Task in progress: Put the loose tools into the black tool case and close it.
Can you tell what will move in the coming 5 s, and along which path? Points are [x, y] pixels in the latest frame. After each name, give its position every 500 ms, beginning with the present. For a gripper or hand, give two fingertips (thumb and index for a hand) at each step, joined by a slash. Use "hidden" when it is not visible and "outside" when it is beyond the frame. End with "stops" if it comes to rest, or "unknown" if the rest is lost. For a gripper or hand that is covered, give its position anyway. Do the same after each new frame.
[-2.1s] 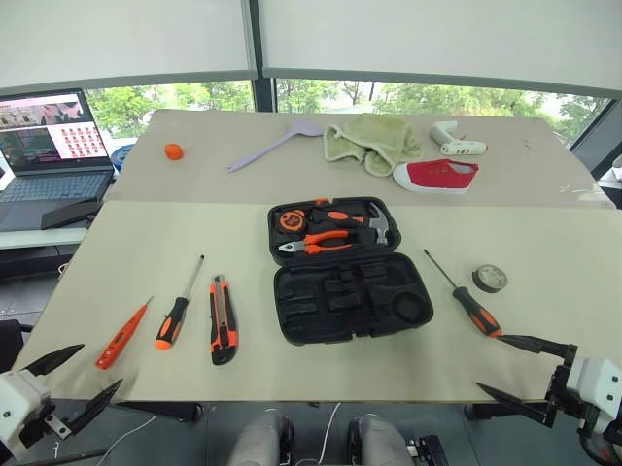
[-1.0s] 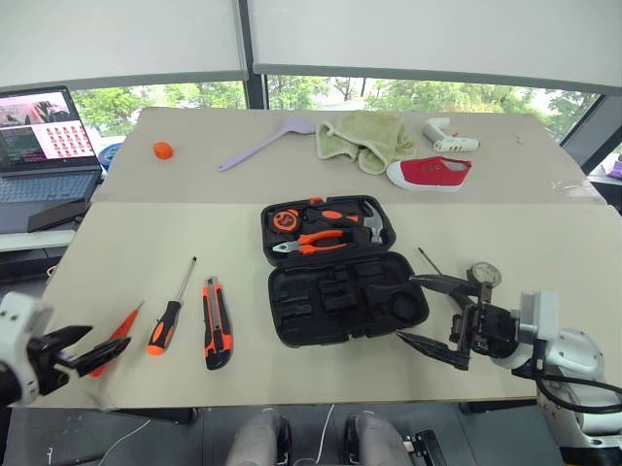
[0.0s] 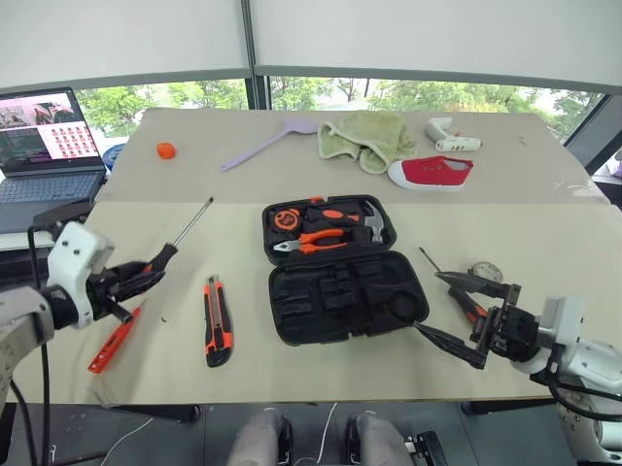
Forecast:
black and orange screwdriver: [173, 245] [304, 256] [334, 270] [334, 267] [339, 269] [335, 270] [332, 271] [332, 271] [332, 271] [329, 271] [324, 271]
black and orange screwdriver: [462, 295] [468, 297] [465, 296] [466, 296] [469, 298] [466, 297] [463, 296] [464, 296] [465, 295] [451, 277] [386, 237]
orange voltage tester pen: [116, 340] hidden hidden [122, 334] [126, 332] [124, 334] [121, 337] hidden hidden hidden [110, 345]
left gripper: [154, 264]/[165, 273] [284, 260]/[284, 271] [320, 271]/[319, 278] [338, 269]/[338, 273] [340, 267]/[340, 271] [285, 273]/[292, 288] [191, 281]/[210, 316] [203, 287]/[222, 329] [226, 295]/[244, 343] [235, 293]/[252, 345] [239, 296]/[258, 345]
right gripper: [434, 274]/[413, 323] [461, 259]/[434, 307] [464, 266]/[435, 312] [460, 280]/[434, 325] [464, 288]/[436, 329] [520, 314]/[483, 345] [610, 354]/[559, 371] [566, 331]/[523, 346] [502, 294]/[472, 310] [474, 286]/[460, 298] [412, 234]/[408, 254]
human hand: outside outside outside outside [15, 201]/[36, 198] [19, 205]/[42, 205] [14, 211]/[37, 212] [40, 191]/[58, 184] [74, 176]/[98, 170] outside outside

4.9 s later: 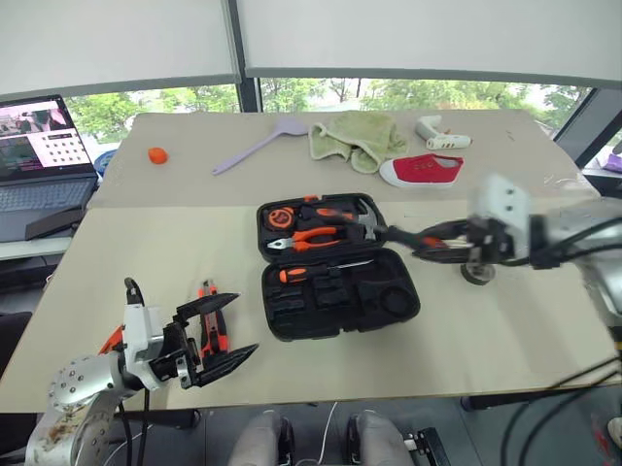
black and orange screwdriver: [389, 233] [374, 251] [359, 269] [354, 275] [349, 276] [354, 276] [354, 276] [355, 276] [355, 276] [358, 276] [361, 277]
orange voltage tester pen: [110, 345] [109, 346] [108, 347] [109, 347] [106, 349] [110, 346] [113, 343] [113, 343] [111, 341] [203, 308] [294, 275]
left gripper: [240, 294]/[259, 344] [233, 302]/[254, 350] [226, 310]/[248, 357] [216, 317]/[236, 362] [218, 321]/[238, 365] [161, 296]/[193, 336] [44, 417]/[29, 454] [67, 334]/[113, 345] [92, 340]/[116, 346] [185, 306]/[197, 317] [278, 273]/[278, 287]
right gripper: [416, 234]/[411, 253] [395, 236]/[394, 259] [375, 238]/[377, 264] [346, 269]/[347, 275] [341, 273]/[343, 278] [356, 250]/[357, 260] [426, 282]/[423, 327] [386, 271]/[383, 331] [381, 267]/[377, 324] [408, 268]/[398, 323] [434, 270]/[420, 321]

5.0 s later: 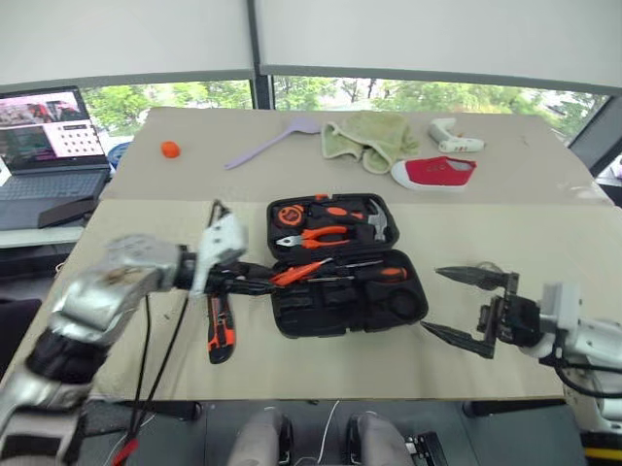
orange voltage tester pen: [294, 275] [315, 289] [317, 290] [318, 291] [317, 292] [319, 293] [316, 293] [313, 293] [317, 293] stops
left gripper: [278, 273]/[278, 287] [302, 286]/[303, 295] [304, 288]/[304, 296] [321, 288]/[322, 293] [324, 283]/[323, 287] [321, 283]/[320, 288] [306, 277]/[305, 284] [232, 277]/[242, 289] [92, 339]/[127, 364] [196, 315]/[233, 319] [213, 317]/[236, 319]
right gripper: [434, 270]/[420, 321] [445, 282]/[427, 334] [443, 272]/[422, 323] [439, 275]/[420, 324] [439, 274]/[418, 323] [437, 275]/[417, 324] [438, 274]/[418, 321] [445, 264]/[426, 313] [442, 282]/[431, 332] [411, 262]/[399, 315] [408, 271]/[398, 320]

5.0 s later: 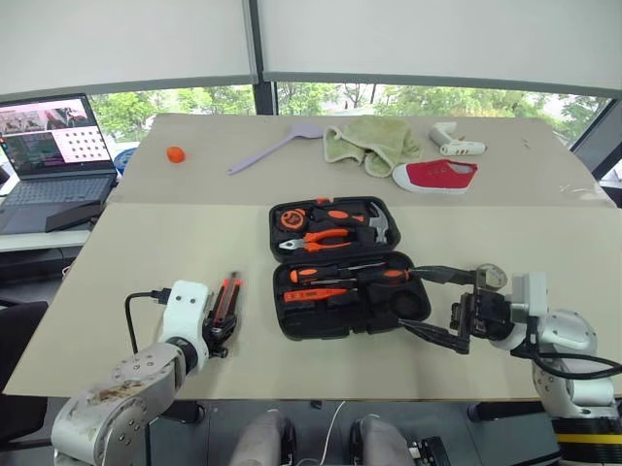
orange and black utility knife: [224, 310] [271, 309] [329, 310] [341, 314] [338, 317] stops
roll of black tape: [490, 278] [494, 278] [491, 277] [490, 277] [491, 277] [492, 278] [491, 279] [492, 279] [491, 277] [488, 276] [477, 277]
left gripper: [213, 317]/[236, 319] [265, 304]/[273, 328] [313, 309]/[318, 325] [332, 311]/[335, 321] [342, 306]/[342, 312] [345, 309]/[344, 313] [343, 308]/[342, 313] [269, 265]/[280, 312] [287, 264]/[298, 312] [301, 264]/[311, 313] [301, 268]/[315, 318]
right gripper: [408, 271]/[398, 320] [427, 266]/[413, 314] [445, 286]/[428, 332] [450, 291]/[431, 337] [453, 290]/[432, 336] [452, 291]/[430, 335] [454, 287]/[431, 332] [568, 327]/[523, 347] [526, 292]/[495, 317] [496, 275]/[478, 298] [475, 277]/[466, 286]

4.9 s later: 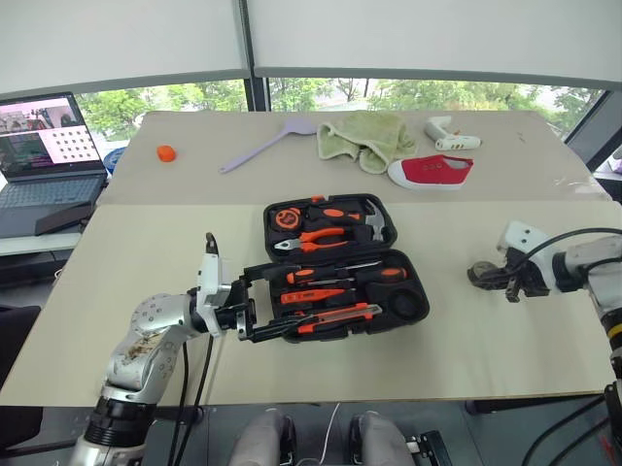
black tool case: [343, 269] [345, 268] [346, 268] [346, 268] [343, 268] [341, 275] [339, 290] [340, 293] [342, 293] [342, 290] [335, 282]
black and orange screwdriver: [329, 271] [331, 270] [333, 270] [332, 270] [330, 270] [328, 277] [328, 290] [329, 293] [330, 293] [330, 292] [324, 289]
black and orange screwdriver: [360, 278] [362, 277] [363, 277] [363, 278] [359, 276] [357, 286] [357, 303] [358, 307] [360, 307] [360, 306] [352, 301]
orange voltage tester pen: [316, 295] [317, 295] [319, 294] [318, 295] [316, 294] [310, 300] [307, 314] [307, 317] [308, 316] [308, 314] [300, 308]
orange and black utility knife: [333, 317] [335, 317] [337, 317] [335, 317] [334, 316] [325, 325] [320, 341] [320, 345] [321, 344] [321, 342] [313, 333]
roll of black tape: [484, 275] [448, 287] [411, 299] [409, 304] [407, 300] [402, 316] [400, 338] [402, 343] [404, 344] [403, 342] [398, 333]
left gripper: [302, 267]/[316, 317] [298, 273]/[311, 324] [294, 280]/[306, 331] [284, 278]/[297, 323] [262, 257]/[267, 265] [271, 265]/[273, 269] [242, 274]/[253, 285] [264, 255]/[267, 261] [288, 243]/[289, 248] [278, 237]/[279, 243] [260, 231]/[263, 238]
right gripper: [482, 275]/[472, 282] [449, 287]/[439, 300] [415, 300]/[406, 317] [399, 294]/[405, 328] [406, 249]/[404, 262] [395, 260]/[395, 267] [421, 270]/[414, 282] [404, 249]/[403, 256] [393, 240]/[393, 245] [403, 236]/[402, 241] [410, 237]/[408, 244]

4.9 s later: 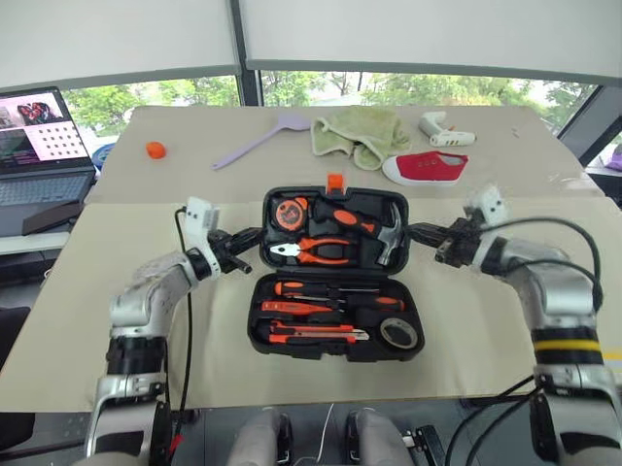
black tool case: [335, 278] [334, 299] [332, 320] [315, 317] [329, 287] [333, 288] [335, 290] [337, 292] [336, 292] stops
left gripper: [264, 228]/[266, 234] [240, 242]/[250, 255] [217, 256]/[233, 275] [259, 261]/[262, 265] [266, 271]/[268, 276] [315, 273]/[316, 277] [348, 278]/[348, 282] [351, 285]/[351, 289] stops
right gripper: [407, 226]/[406, 232] [419, 280]/[416, 293] [431, 333]/[427, 354] [381, 363]/[380, 367] [398, 289]/[396, 293] [405, 303]/[404, 306] [396, 314]/[396, 317] [374, 324]/[373, 328] [371, 338]/[369, 341] [362, 329]/[360, 332] [362, 325]/[360, 329]

